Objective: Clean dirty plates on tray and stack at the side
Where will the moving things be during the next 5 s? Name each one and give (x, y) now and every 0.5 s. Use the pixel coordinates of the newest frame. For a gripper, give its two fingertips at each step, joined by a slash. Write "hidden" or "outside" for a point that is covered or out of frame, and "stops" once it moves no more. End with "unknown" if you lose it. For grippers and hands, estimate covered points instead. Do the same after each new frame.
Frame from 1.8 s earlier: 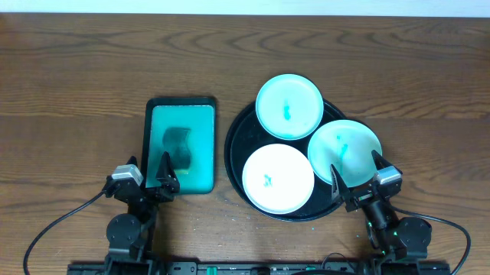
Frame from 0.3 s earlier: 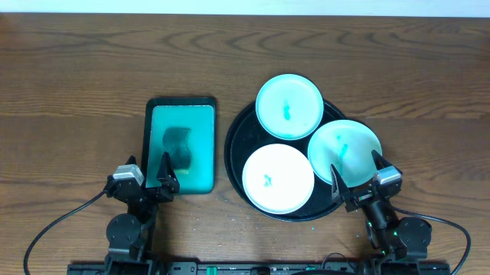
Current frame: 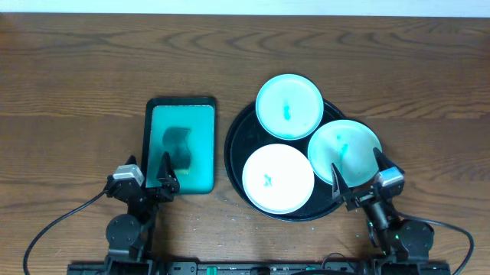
green and yellow sponge: (177, 150) (177, 150) (177, 150) (177, 150) (177, 150) (179, 151) (180, 151) (179, 150) (196, 152) (245, 157) (271, 166)
robot's left gripper: (135, 156)/(167, 154) (132, 147)/(166, 143) (151, 160)/(183, 153) (155, 161)/(187, 154) (156, 161)/(187, 154) (161, 153)/(187, 145) (181, 152)/(183, 152) (176, 154)/(178, 153) (181, 153)/(183, 152) (248, 159)/(250, 159) (268, 176)/(270, 176)
robot's right gripper: (334, 164)/(373, 150) (345, 152)/(387, 140) (324, 139)/(348, 139) (306, 188)/(320, 189) (309, 185)/(310, 186) (309, 176)/(309, 176) stops

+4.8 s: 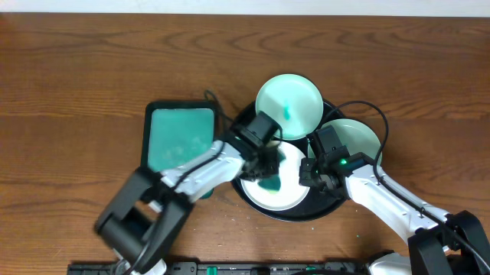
white plate: (276, 176) (275, 173) (275, 170) (275, 171) (274, 170) (273, 167) (274, 168) (275, 169) (274, 171) (246, 130) (218, 117)
mint green plate: (289, 107) (295, 107) (300, 108) (298, 107) (302, 108) (306, 108) (303, 108) stops
mint green plate: (345, 153) (347, 156) (348, 158) (348, 157) (348, 160) (348, 163) (351, 159) (355, 154) stops
green and yellow sponge: (270, 169) (271, 164) (275, 164) (280, 178) (258, 166) (259, 153) (241, 147) (223, 142) (188, 150) (171, 155) (168, 155)
robot's left gripper: (271, 174)/(273, 174) (249, 171)/(251, 171) (283, 168)/(285, 168) (282, 189)/(284, 189) (243, 168)/(246, 168) (279, 159)/(281, 159) (285, 186)/(287, 186) (234, 151)/(236, 151) (172, 148)/(177, 147) (147, 137)/(172, 127) (120, 142)/(149, 131)
robot's right gripper: (309, 174)/(309, 174) (308, 174)/(308, 174) (309, 173)/(309, 173) (309, 173)/(309, 173) (308, 174)/(308, 174) (307, 174)/(307, 174) (309, 173)/(309, 173) (308, 173)/(310, 174) (309, 173)/(309, 173) (288, 119)/(288, 119) (223, 94)/(223, 94)

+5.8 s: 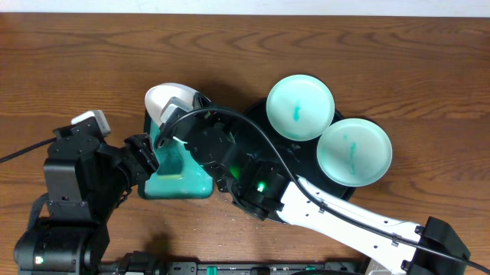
white plate: (175, 113) (219, 101) (263, 89) (352, 84) (398, 121) (417, 135) stops
mint green plate: (300, 108) (300, 108) (300, 108) (300, 108) (300, 108) (300, 108) (296, 108) (290, 108) (289, 108) (266, 118) (258, 122)
mint green plate: (354, 152) (354, 152) (354, 152) (354, 152) (354, 152) (354, 152) (355, 133) (355, 102) (355, 96) (346, 110) (322, 135)
robot's right gripper: (198, 94)/(198, 94) (195, 95)/(195, 95) (242, 87)/(242, 87) (391, 92)/(391, 92) (449, 154)/(449, 154) (390, 133)/(402, 147) (382, 157)/(382, 157) (375, 148)/(377, 148) (370, 121)/(385, 136) (368, 135)/(368, 135) (368, 132)/(368, 132)

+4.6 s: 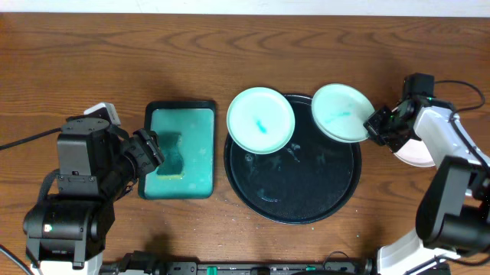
mint green plate: (260, 121) (257, 123) (256, 123) (257, 123) (258, 124) (261, 123) (263, 123) (270, 121) (292, 108) stops
mint green plate: (344, 113) (317, 141) (297, 179) (296, 182) (297, 183) (297, 183) (298, 184) (299, 186) (299, 186) (297, 185) (290, 179)
robot's left gripper: (127, 147)/(156, 135) (127, 147)/(156, 135) (127, 147)/(156, 135) (128, 147)/(157, 135) (128, 147)/(157, 135) (128, 147)/(157, 135) (128, 147)/(157, 135) (128, 147)/(157, 135) (129, 147)/(157, 135) (137, 154)/(165, 142) (145, 159)/(175, 150)
robot's right gripper: (369, 135)/(369, 135) (358, 137)/(358, 137) (325, 174)/(331, 173) (298, 115)/(311, 113) (291, 123)/(291, 123) (316, 113)/(318, 113) (289, 120)/(304, 116) (304, 112)/(304, 112) (316, 123)/(330, 125) (327, 173)/(338, 174) (321, 174)/(321, 174)

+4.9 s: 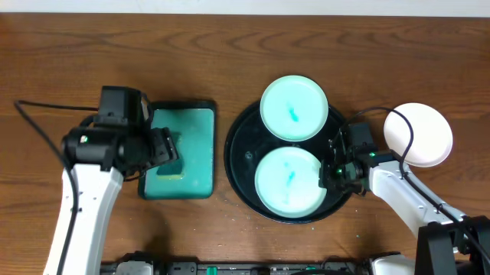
mint green plate: (294, 108) (297, 102) (297, 102) (297, 102) (297, 102) (298, 102) (298, 102) (303, 102) (308, 102) stops
mint green plate: (291, 182) (288, 167) stops
green and yellow sponge: (168, 155) (168, 155) (171, 154) (180, 144) (217, 141) (240, 149) (258, 159) (281, 165) (304, 170) (274, 165) (273, 158)
robot's left gripper: (143, 159)/(173, 149) (154, 157)/(181, 149) (171, 159)/(173, 159) (181, 147)/(183, 146) (205, 146)/(206, 146) (293, 161)/(294, 161) (280, 175)/(282, 175) (276, 160)/(278, 160) (312, 178)/(314, 178) (270, 170)/(271, 171) (267, 159)/(269, 159)
robot's right gripper: (323, 180)/(323, 180) (321, 169)/(321, 169) (321, 170)/(321, 170) (321, 170)/(321, 170) (321, 171)/(321, 171) (321, 172)/(321, 172) (322, 174)/(322, 174) stops

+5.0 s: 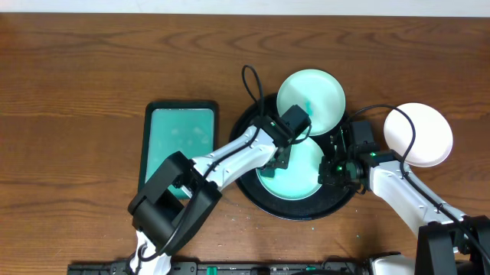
mint green plate: (290, 167) (290, 168) (289, 170) (289, 170) (274, 156) (249, 133) (221, 111) (194, 114) (183, 112) (186, 106) (187, 105)
green and yellow sponge: (273, 158) (303, 174) (272, 171) (214, 145) (186, 140) (178, 148) (171, 156) stops
robot's left gripper: (267, 159)/(269, 159) (309, 179)/(310, 179) (273, 178)/(275, 179) (219, 139)/(221, 139) (164, 152)/(173, 150) (148, 137)/(172, 130) (131, 139)/(165, 129) stops
robot's right gripper: (323, 176)/(323, 176) (323, 175)/(323, 175) (322, 177)/(322, 177) (322, 176)/(322, 176) (322, 173)/(322, 173) (314, 158)/(314, 158) (254, 95)/(254, 95) (222, 95)/(222, 95) (212, 93)/(212, 93) stops

